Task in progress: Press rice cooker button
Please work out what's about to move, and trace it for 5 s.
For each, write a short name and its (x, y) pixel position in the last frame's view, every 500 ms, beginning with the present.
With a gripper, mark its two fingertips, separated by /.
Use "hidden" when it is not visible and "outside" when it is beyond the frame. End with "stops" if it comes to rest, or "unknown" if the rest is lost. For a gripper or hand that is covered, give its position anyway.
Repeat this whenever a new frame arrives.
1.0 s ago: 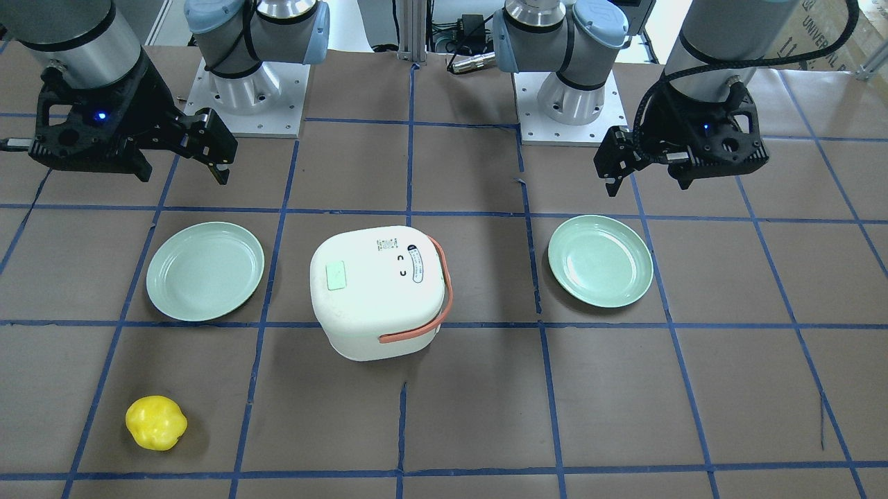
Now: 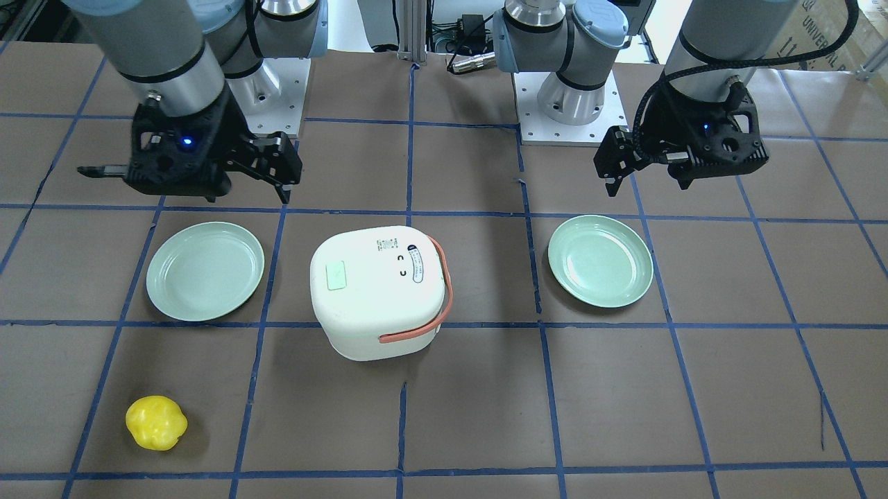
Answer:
left gripper: (211, 201)/(286, 202) (251, 226)/(298, 226) (290, 250)/(310, 250) (312, 264)/(319, 264) (318, 267)/(325, 267) (323, 270)/(330, 270) (327, 273)/(334, 273) (329, 275)/(336, 275) (332, 277)/(339, 277) (332, 280)/(339, 280) (322, 263)/(342, 263)

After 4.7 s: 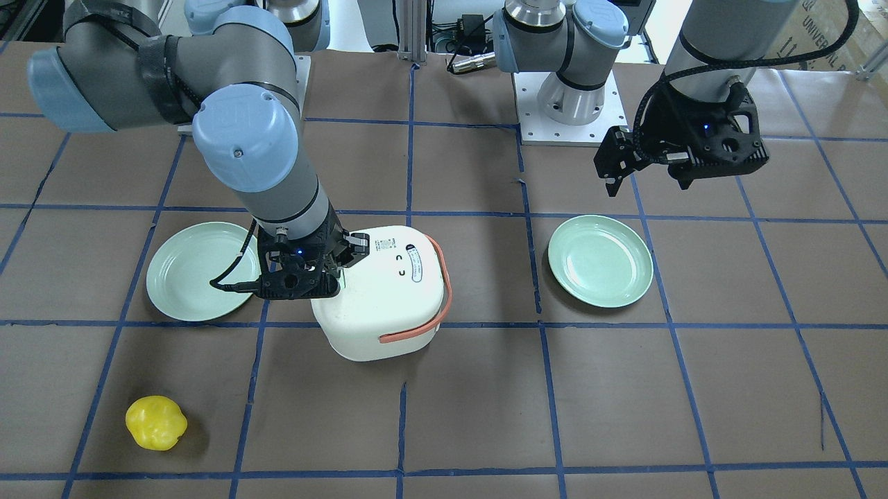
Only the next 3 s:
left gripper: (332, 281)/(339, 281) (315, 251)/(344, 252) (299, 221)/(350, 223) (267, 205)/(330, 208) (221, 202)/(287, 204) (174, 198)/(244, 201) (150, 197)/(222, 200)

